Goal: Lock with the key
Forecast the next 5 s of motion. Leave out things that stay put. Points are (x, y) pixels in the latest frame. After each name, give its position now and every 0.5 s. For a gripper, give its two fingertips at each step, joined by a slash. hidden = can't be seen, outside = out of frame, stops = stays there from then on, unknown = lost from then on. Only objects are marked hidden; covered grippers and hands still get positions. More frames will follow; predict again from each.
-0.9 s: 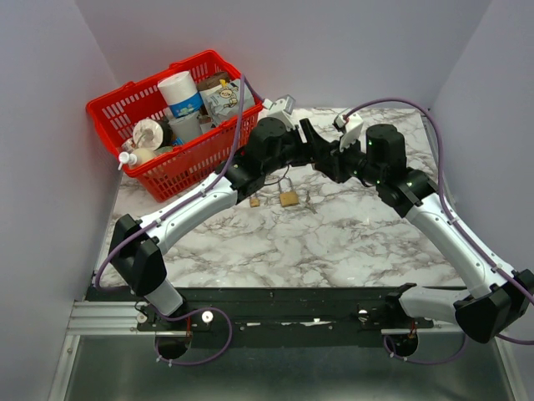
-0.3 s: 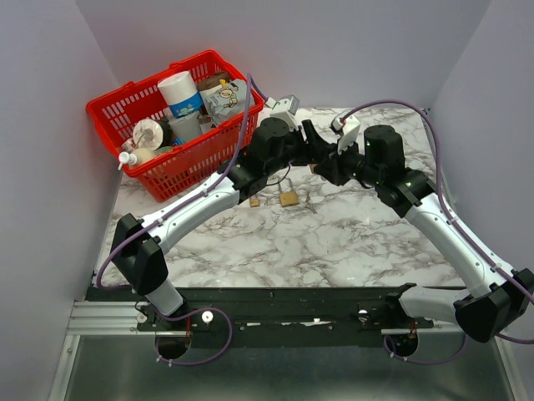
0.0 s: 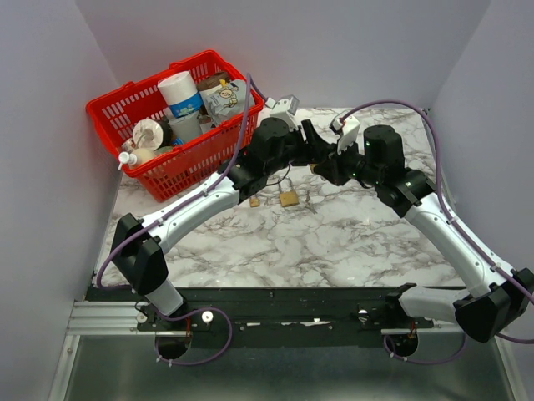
large brass padlock: (314, 159) (308, 154) (311, 153) (312, 154) (315, 156) (318, 164) (322, 176) (328, 193) (331, 197) stops
small silver key: hidden (314, 170) (318, 169) (320, 170) (322, 173) (332, 181) (343, 189) (352, 191) (355, 193) stops
robot's left gripper: (314, 147)/(330, 146) (303, 142)/(318, 139) (307, 143)/(321, 138) (307, 143)/(321, 137) (308, 144)/(321, 138) (308, 137)/(322, 131) (317, 178)/(332, 174) (325, 192)/(340, 188) (324, 194)/(339, 190) (324, 192)/(340, 189) (324, 185)/(343, 182)
robot's right gripper: (317, 167)/(319, 165) (318, 169)/(331, 160) (318, 172)/(324, 167) (318, 171)/(322, 167) (321, 170)/(321, 170) (330, 193)/(330, 193) (348, 190)/(348, 190) (357, 195)/(357, 195) (363, 198)/(363, 198) (359, 200)/(359, 200) (355, 198)/(355, 198)

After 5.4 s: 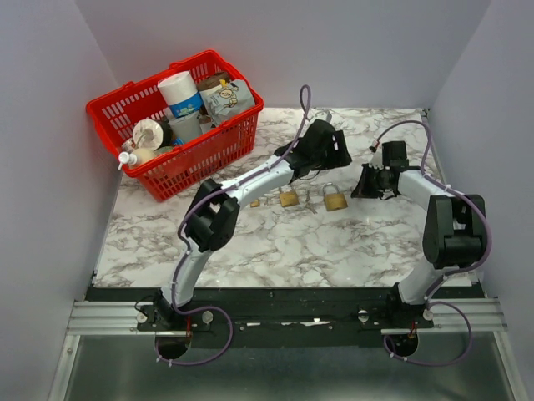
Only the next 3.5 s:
robot's left gripper: (329, 162)/(348, 159) (308, 130)/(328, 125) (304, 143)/(324, 137) (301, 143)/(321, 137) (296, 145)/(316, 140) (294, 144)/(314, 139) (274, 131)/(298, 129) (202, 133)/(228, 133)
robot's right gripper: (353, 195)/(353, 195) (350, 199)/(350, 199) (346, 203)/(346, 203) (352, 195)/(352, 195) (351, 201)/(351, 201) (349, 203)/(357, 205) (353, 182)/(376, 183) (355, 155)/(378, 150)

